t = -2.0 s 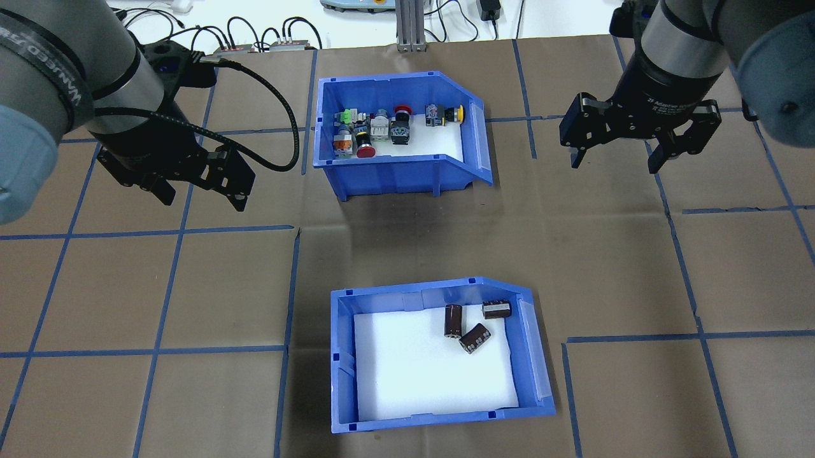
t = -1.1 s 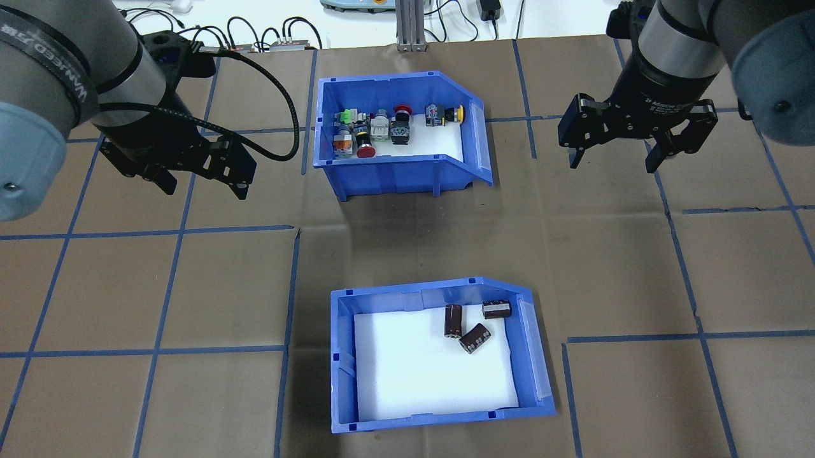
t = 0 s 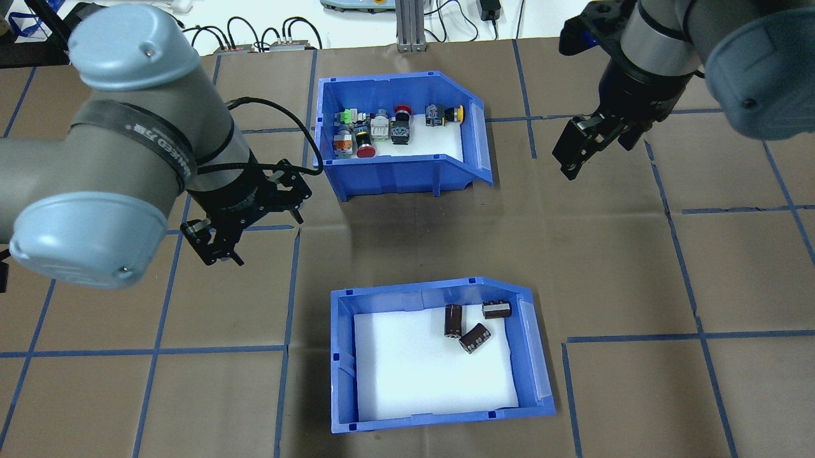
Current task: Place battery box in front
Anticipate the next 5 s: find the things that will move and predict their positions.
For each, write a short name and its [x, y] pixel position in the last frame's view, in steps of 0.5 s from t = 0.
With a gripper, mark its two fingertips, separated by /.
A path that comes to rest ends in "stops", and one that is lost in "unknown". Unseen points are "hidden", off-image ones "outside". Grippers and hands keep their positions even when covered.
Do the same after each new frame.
blue bin with black batteries: [439, 355] [439, 355] [439, 355] [439, 355] [439, 355] [439, 355] [439, 355] [438, 349] [430, 330] [392, 264] [377, 191]
blue bin with colorful push buttons: [402, 135] [402, 135] [402, 135] [402, 135] [402, 135] [402, 135] [400, 130] [423, 112] [484, 93] [591, 105] [665, 142]
robot's left gripper: [246, 262]/[300, 224] [322, 339]/[355, 283] [373, 404]/[384, 338] [410, 448]/[409, 380] outside/[412, 394] outside/[418, 400] [423, 449]/[422, 432] [436, 430]/[436, 430] [424, 396]/[424, 396] [372, 328]/[372, 328] [355, 239]/[355, 239]
robot's right gripper: [566, 173]/[617, 145] [498, 162]/[526, 121] [416, 163]/[427, 117] [383, 170]/[387, 126] [382, 189]/[385, 149] [388, 174]/[389, 160] [388, 161]/[388, 158] [396, 141]/[396, 138] [478, 117]/[478, 114] [595, 125]/[594, 122] [680, 174]/[679, 170]

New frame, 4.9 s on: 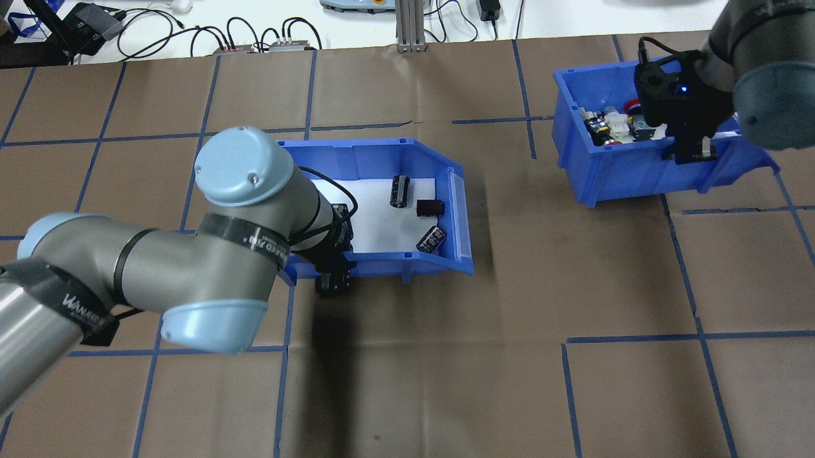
blue bin with black batteries: [373, 211] [387, 130] [413, 120] [427, 129] stops
blue bin with colorful push buttons: [660, 131] [681, 173] [677, 190] [670, 214] [628, 234] [555, 262] [492, 285] [464, 294] [458, 296] [458, 303] [458, 308]
robot's left gripper: [353, 265]/[353, 264] [374, 173]/[374, 173] [405, 161]/[406, 155] [413, 178]/[417, 138] [410, 177]/[418, 135] [350, 165]/[380, 123] [239, 149]/[301, 122] [192, 144]/[265, 146] [174, 155]/[240, 165] stops
robot's right gripper: [666, 159]/[665, 155] [696, 214]/[695, 210] [694, 230]/[693, 226] [685, 260]/[684, 255] [639, 280]/[638, 276] [555, 313]/[555, 308] [487, 349]/[486, 344] [449, 354]/[449, 348] [446, 384]/[449, 324] [452, 376]/[457, 313] [492, 323]/[507, 257]

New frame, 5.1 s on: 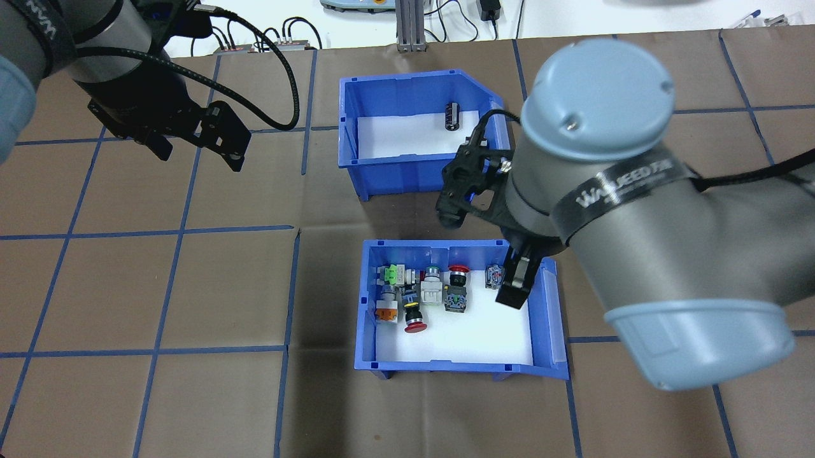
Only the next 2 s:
robot's right gripper: [509, 291]/[530, 228] [563, 196]/[616, 159] [562, 135]/[631, 125] [565, 131]/[634, 129] [570, 141]/[639, 140]

